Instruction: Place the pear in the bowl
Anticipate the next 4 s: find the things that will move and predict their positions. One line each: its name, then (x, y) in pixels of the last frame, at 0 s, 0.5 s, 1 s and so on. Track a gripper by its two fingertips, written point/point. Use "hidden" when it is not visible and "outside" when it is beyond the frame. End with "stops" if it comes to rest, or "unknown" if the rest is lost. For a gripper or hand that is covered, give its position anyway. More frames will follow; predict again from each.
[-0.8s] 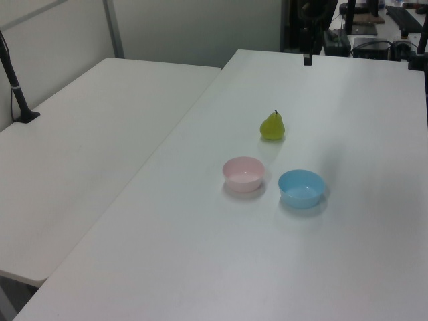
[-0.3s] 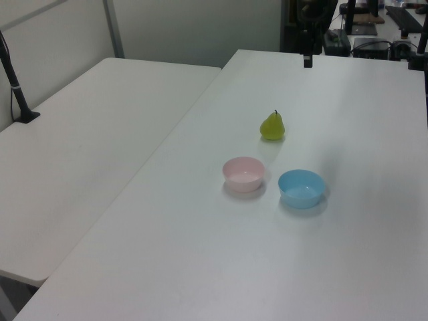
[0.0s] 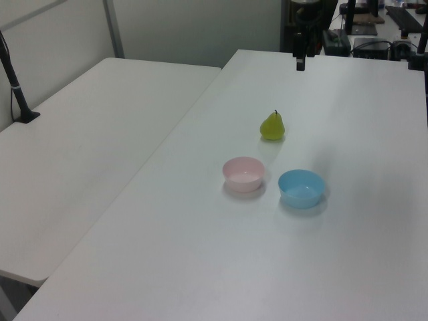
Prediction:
green pear: (272, 127) (272, 127) (272, 127) (273, 127) (268, 108) (258, 110) (250, 140) (246, 166) (246, 171)
gripper: (310, 58)/(301, 71) (283, 85)/(274, 99) (279, 109)/(272, 125) (278, 123)/(273, 139) (274, 114)/(269, 126) (261, 103)/(256, 114) (253, 142)/(248, 156) (253, 161)/(248, 176) (251, 137)/(242, 155)

